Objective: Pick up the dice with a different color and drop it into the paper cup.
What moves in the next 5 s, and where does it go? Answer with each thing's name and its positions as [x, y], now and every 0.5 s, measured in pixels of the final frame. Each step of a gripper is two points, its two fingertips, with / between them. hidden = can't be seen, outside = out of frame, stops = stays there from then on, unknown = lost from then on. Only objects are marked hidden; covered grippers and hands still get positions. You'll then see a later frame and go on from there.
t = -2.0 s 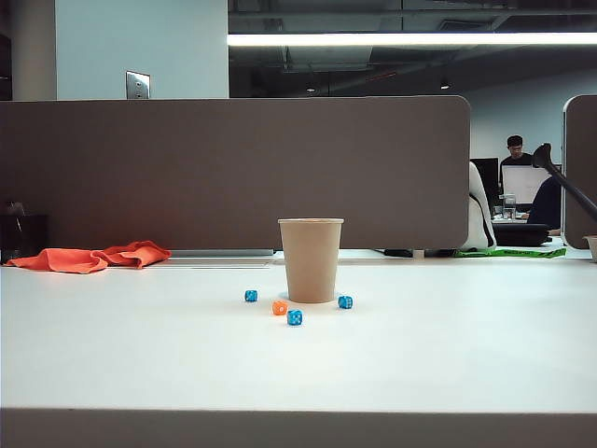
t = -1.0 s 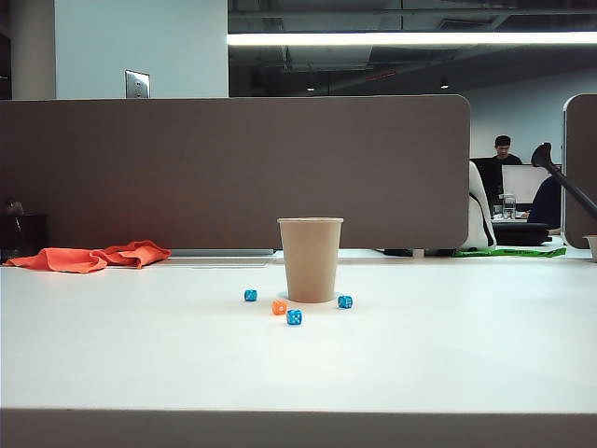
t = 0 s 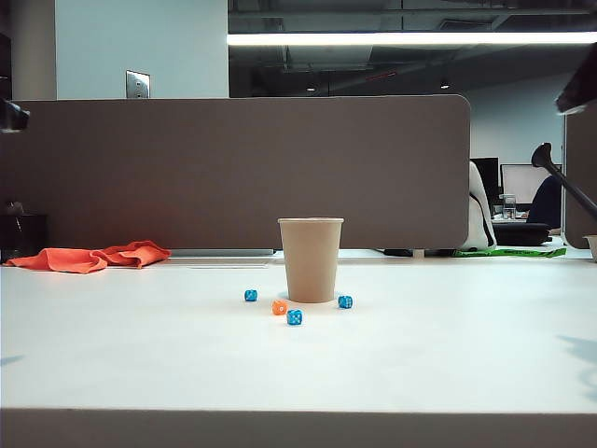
robot's left gripper: [6, 120]/[7, 120] [68, 138]/[69, 138] [155, 192]/[156, 192] [186, 182]/[187, 182] [198, 218]/[199, 219] [211, 244]/[213, 245] [230, 253]/[236, 260] [249, 277]/[253, 284] [263, 274]/[268, 281] [264, 286]/[270, 293] [272, 286]/[277, 294]
robot's right gripper: [564, 98]/[564, 98] [487, 120]/[487, 120] [473, 115]/[473, 115] [441, 127]/[441, 127] [445, 172]/[445, 172] [438, 170]/[438, 170] stops

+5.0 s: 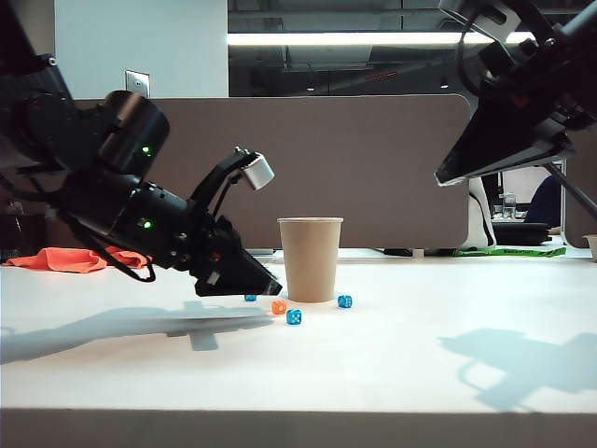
orange die: [279, 307] [279, 307] [279, 307] [279, 307] [280, 307] [281, 308] [281, 308] [282, 307] [296, 252] [302, 208] [307, 185]
robot's left gripper: [273, 286]/[278, 293] [266, 298]/[273, 308] [262, 303]/[269, 312] [263, 304]/[270, 314] [271, 306]/[277, 315] [277, 305]/[283, 314] [279, 304]/[283, 309] [281, 305]/[282, 306] [292, 260]/[294, 261] [300, 199]/[302, 199] [302, 174]/[304, 174]

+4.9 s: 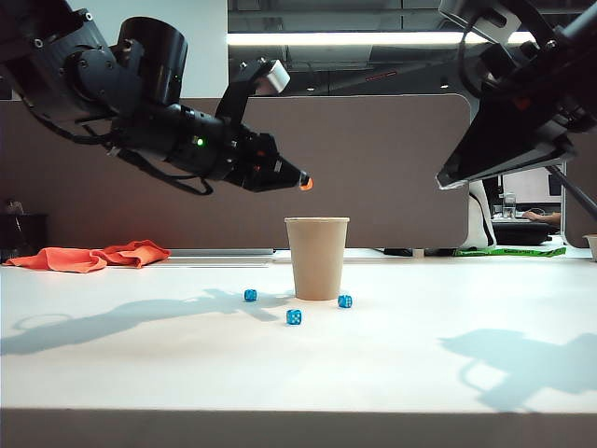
robot's left gripper: [300, 178]/[302, 178] [298, 181]/[308, 184] [293, 180]/[305, 180] [273, 124]/[274, 124] [206, 108]/[208, 107] [138, 99]/[139, 99] [72, 59]/[74, 58] [8, 10]/[9, 9] outside outside outside
robot's right gripper: [439, 173]/[439, 173] [443, 180]/[443, 180] [443, 180]/[443, 180] [437, 133]/[437, 133] [548, 109]/[548, 109] [589, 70]/[589, 70] outside outside outside outside outside

